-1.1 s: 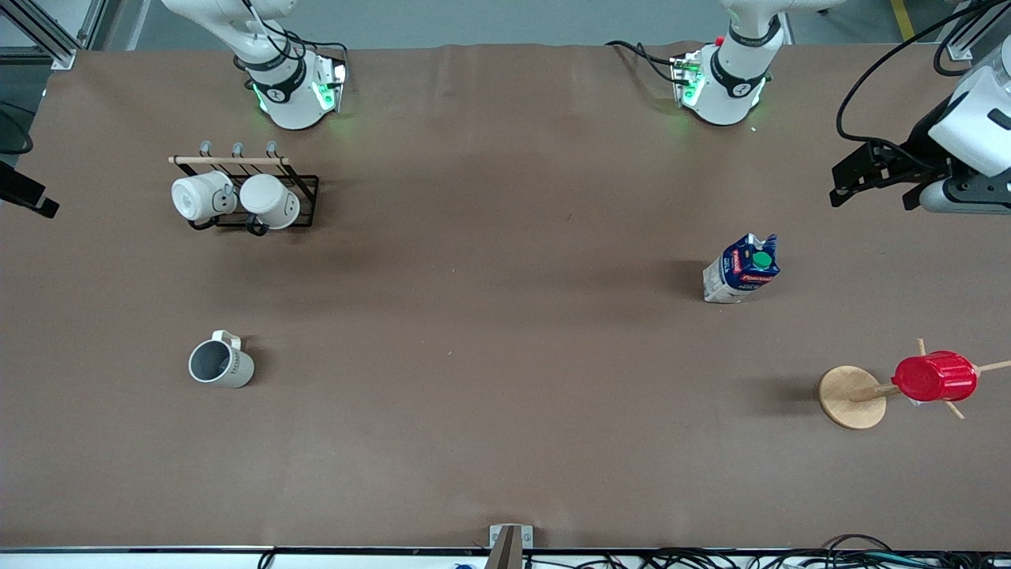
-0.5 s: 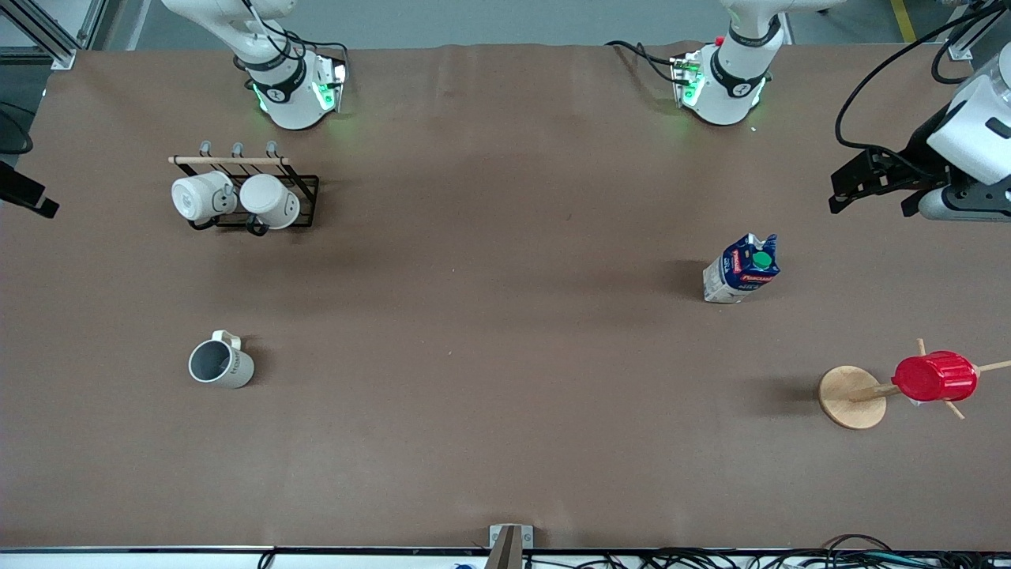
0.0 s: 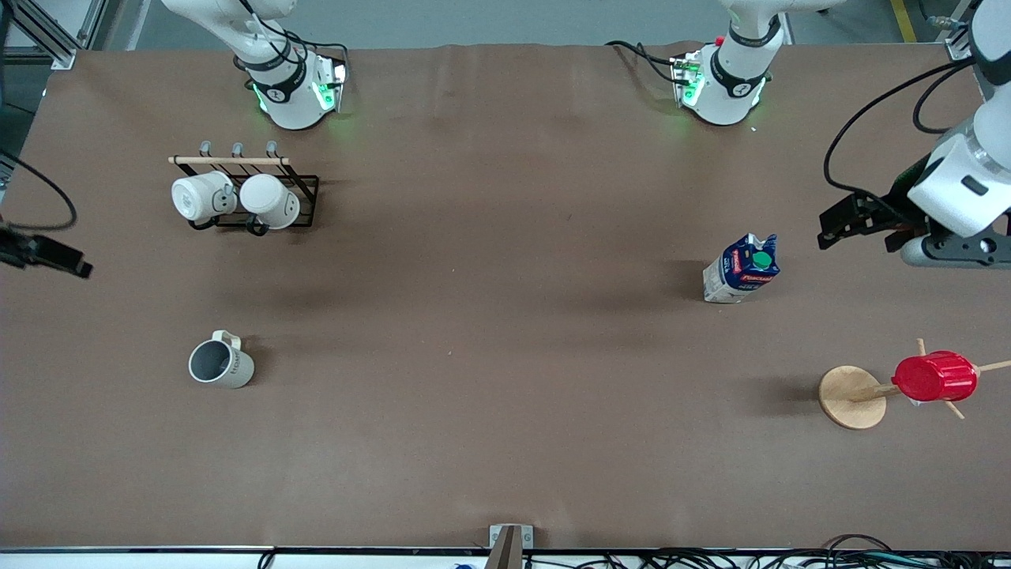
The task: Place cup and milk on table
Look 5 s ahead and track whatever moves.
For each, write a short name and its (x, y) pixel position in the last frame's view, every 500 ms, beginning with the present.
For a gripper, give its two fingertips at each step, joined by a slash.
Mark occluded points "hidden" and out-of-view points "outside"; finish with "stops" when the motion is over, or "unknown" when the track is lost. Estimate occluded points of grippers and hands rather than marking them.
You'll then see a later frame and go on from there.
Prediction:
grey-white mug with dark interior: (221, 360) (221, 360) (221, 360) (240, 357) (272, 352) (325, 340) (405, 318) (485, 296) (518, 286) stops
blue and white milk carton: (741, 269) (741, 269) (741, 269) (741, 269) (741, 269) (737, 274) (727, 287) (718, 300) (659, 307) (569, 310) (570, 286)
robot's left gripper: (823, 244)/(886, 246) (785, 276)/(838, 277) (752, 266)/(798, 267) (743, 256)/(786, 257) (739, 260)/(782, 261) (744, 262)/(768, 263) (743, 265)/(765, 266) (728, 285)/(749, 287) (663, 307)/(684, 309) (571, 299)/(592, 299) (569, 281)/(590, 281)
robot's right gripper: (28, 263)/(86, 272) (111, 344)/(161, 346) (160, 368)/(205, 366) (189, 370)/(209, 368) (206, 368)/(209, 368) (341, 337)/(344, 337) (457, 305)/(459, 306) (491, 291)/(493, 292) (500, 282)/(507, 283) (460, 281)/(500, 290) (301, 261)/(356, 278)

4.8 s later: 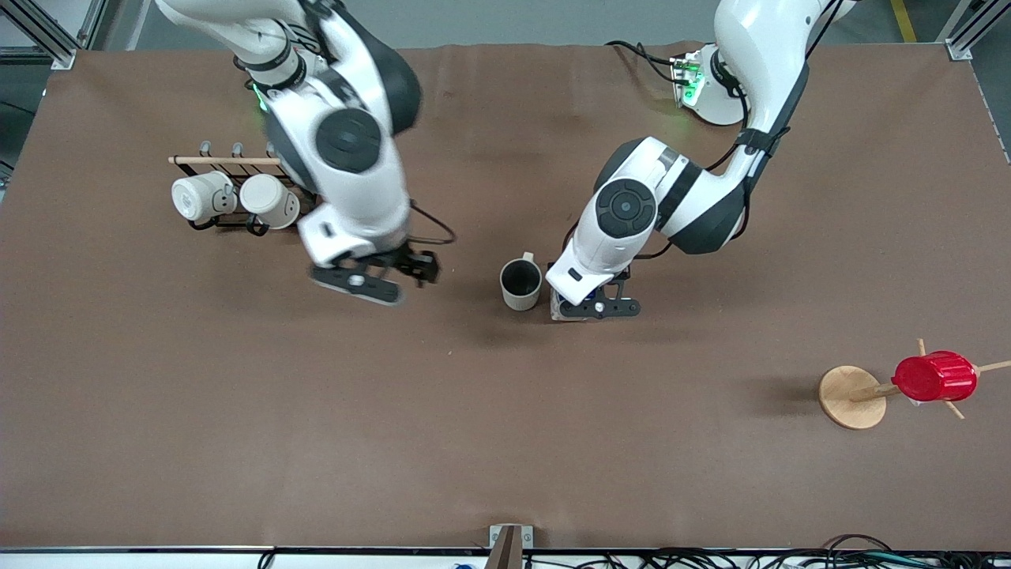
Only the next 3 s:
robot's left gripper: (570, 284)/(591, 284) (565, 276)/(586, 277) (555, 267)/(593, 268) (602, 273)/(653, 273) (686, 262)/(742, 263) (711, 231)/(773, 232) (788, 219)/(854, 224)
robot's right gripper: (361, 266)/(412, 281) (162, 256)/(221, 275) outside/(49, 233) outside/(48, 228) outside/(55, 228) stops

